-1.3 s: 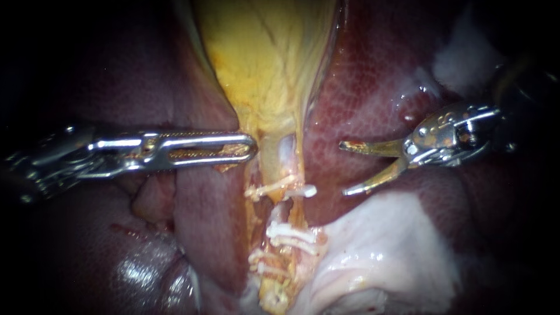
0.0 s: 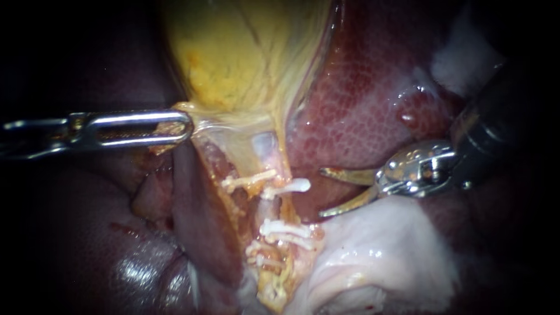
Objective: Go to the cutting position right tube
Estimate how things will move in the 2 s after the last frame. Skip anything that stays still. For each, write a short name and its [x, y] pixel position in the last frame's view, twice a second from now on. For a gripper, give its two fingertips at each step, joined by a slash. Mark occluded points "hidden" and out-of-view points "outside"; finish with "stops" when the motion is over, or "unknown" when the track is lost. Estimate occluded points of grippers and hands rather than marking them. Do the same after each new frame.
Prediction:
left gripper: [193, 123]/[190, 131] [188, 121]/[185, 129] [187, 122]/[185, 130] [186, 116]/[184, 123] [193, 112]/[190, 120]
right gripper: [318, 171]/[319, 214] [297, 186]/[292, 224] [284, 191]/[277, 227] [274, 202]/[262, 238] [262, 207]/[246, 240]

